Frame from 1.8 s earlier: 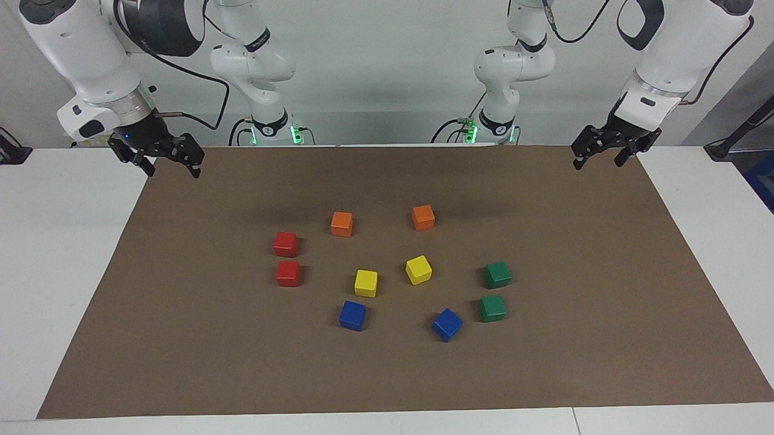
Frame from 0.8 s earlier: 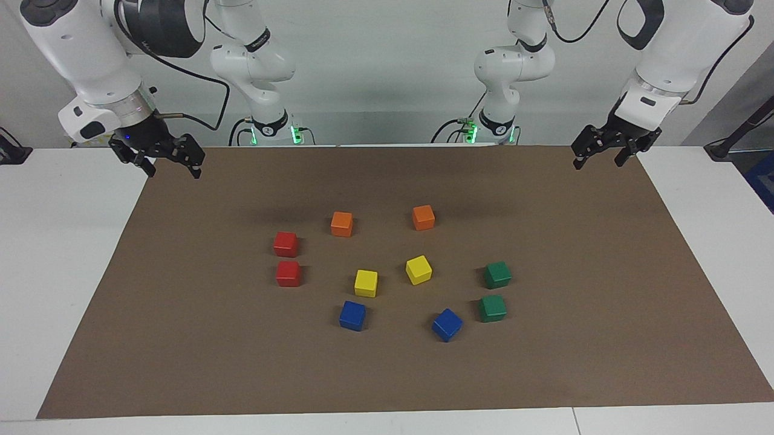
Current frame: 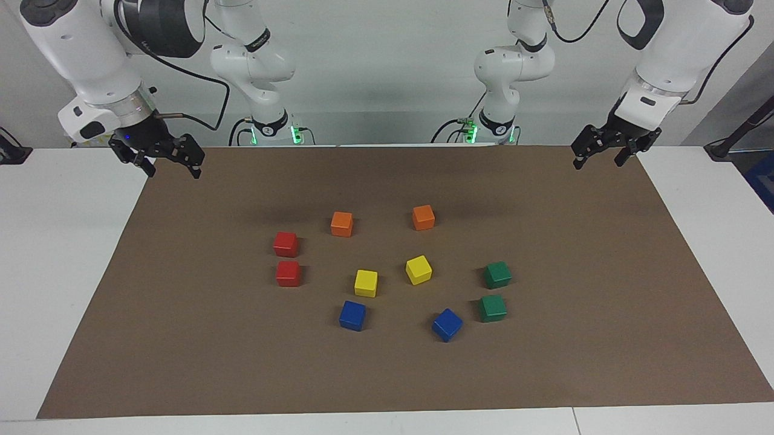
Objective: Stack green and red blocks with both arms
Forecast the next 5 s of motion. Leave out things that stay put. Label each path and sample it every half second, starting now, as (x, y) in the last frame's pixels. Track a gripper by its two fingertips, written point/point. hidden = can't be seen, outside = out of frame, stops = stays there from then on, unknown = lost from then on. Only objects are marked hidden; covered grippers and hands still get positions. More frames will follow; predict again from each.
red block: (285, 244) (285, 244) (285, 244) (285, 244) (285, 244) (285, 244) (285, 244) (285, 244) (285, 244) (284, 244) (231, 252)
green block: (497, 274) (497, 274) (497, 274) (497, 274) (497, 274) (497, 274) (497, 274) (497, 274) (496, 275) (511, 278) (576, 263)
robot's left gripper: (580, 166)/(618, 162) (585, 166)/(622, 162) (586, 167)/(624, 163) (514, 200)/(549, 194) (483, 253)/(515, 246) (482, 265)/(512, 257) (479, 275)/(507, 265) (480, 281)/(508, 271) (484, 282)/(500, 276) (496, 284)/(512, 278) (568, 263)/(586, 258)
robot's right gripper: (154, 173)/(196, 175) (152, 173)/(195, 175) (154, 175)/(196, 176) (219, 191)/(259, 196) (245, 221)/(281, 226) (252, 232)/(285, 237) (259, 238)/(291, 243) (269, 239)/(301, 243) (270, 241)/(302, 244) (277, 244)/(298, 246) (212, 246)/(233, 247)

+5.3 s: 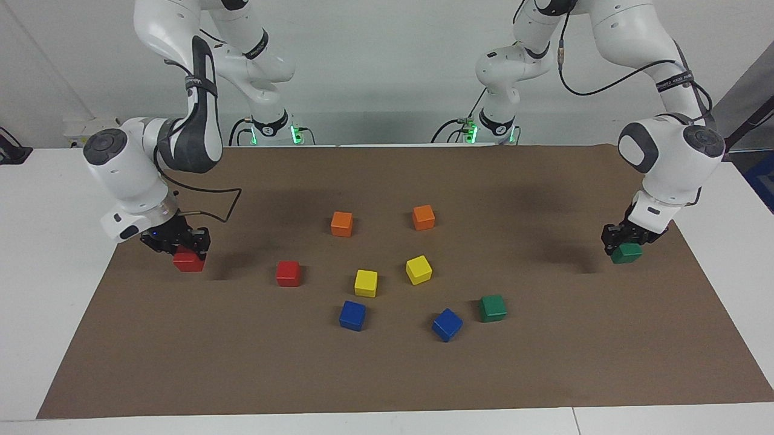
red block: (288, 273) (288, 273) (288, 273) (288, 273) (288, 273) (288, 273) (288, 273) (288, 273) (288, 273) (286, 273) (271, 268)
green block: (625, 251) (619, 266) stops
green block: (492, 308) (492, 308) (492, 308) (492, 308) (492, 308) (492, 308) (492, 308) (492, 308) (493, 309) (543, 290) (622, 260)
robot's left gripper: (610, 253)/(629, 251) (606, 267)/(624, 266) (603, 268)/(627, 269) (602, 265)/(636, 267) (567, 273)/(602, 268) (493, 302)/(526, 295) (483, 314)/(516, 308) (475, 317)/(507, 312) (482, 317)/(501, 314) (501, 314)/(520, 310) (611, 262)/(633, 258)
robot's right gripper: (181, 257)/(202, 257) (183, 269)/(204, 268) (188, 264)/(207, 262) (190, 263)/(210, 261) (181, 260)/(214, 257) (179, 239)/(219, 237) (247, 253)/(284, 254) (264, 267)/(299, 266) (266, 274)/(301, 273) (269, 275)/(302, 276) (271, 274)/(290, 275)

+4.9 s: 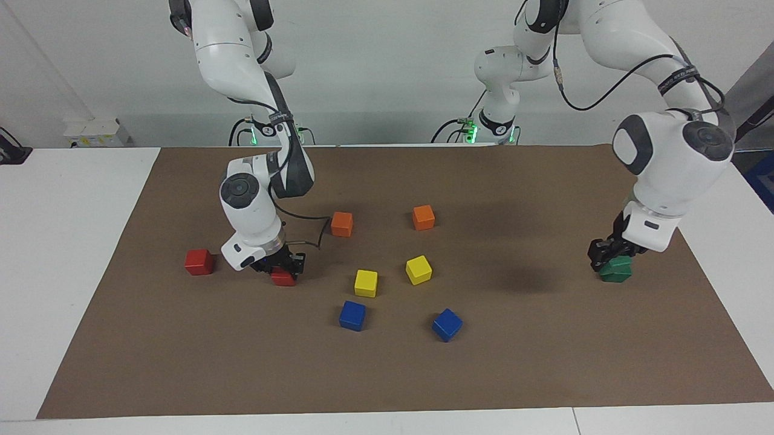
red block: (283, 273) (206, 244) (179, 242) (183, 249) (186, 252) stops
green block: (617, 262) (648, 250) (632, 256) (627, 258) stops
robot's left gripper: (598, 268)/(619, 263) (633, 255)/(654, 255) (618, 261)/(639, 261) (613, 263)/(634, 263) (611, 264)/(632, 264) (611, 265)/(632, 266) (606, 262)/(641, 264) (629, 250)/(668, 253) (623, 214)/(662, 211) (607, 172)/(646, 169) (588, 170)/(628, 169)
robot's right gripper: (275, 276)/(294, 277) (199, 246)/(221, 247) (173, 245)/(194, 244) (178, 253)/(199, 252) (179, 255)/(199, 254) (182, 256)/(202, 254) (183, 255)/(204, 254) (182, 256)/(202, 255) (183, 256)/(203, 255) (182, 257)/(203, 255) (173, 255)/(208, 253)

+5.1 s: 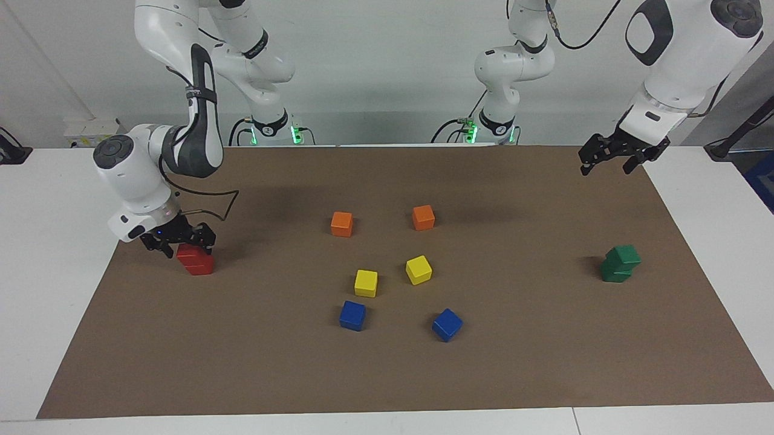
robot's left gripper: (587, 171)/(626, 170) (589, 162)/(628, 159) (587, 157)/(626, 154) (582, 163)/(621, 160) (587, 159)/(627, 157) (590, 159)/(629, 157) (592, 162)/(632, 159) (591, 166)/(630, 163) (592, 171)/(631, 168) (594, 171)/(633, 168) (603, 165)/(643, 162)
robot's right gripper: (172, 255)/(208, 253) (156, 245)/(195, 242) (159, 198)/(201, 194) (150, 169)/(195, 165) (168, 173)/(212, 169) (155, 171)/(200, 169) (150, 162)/(195, 160) (154, 160)/(198, 158) (154, 162)/(197, 161) (144, 160)/(188, 161) (142, 161)/(187, 161)

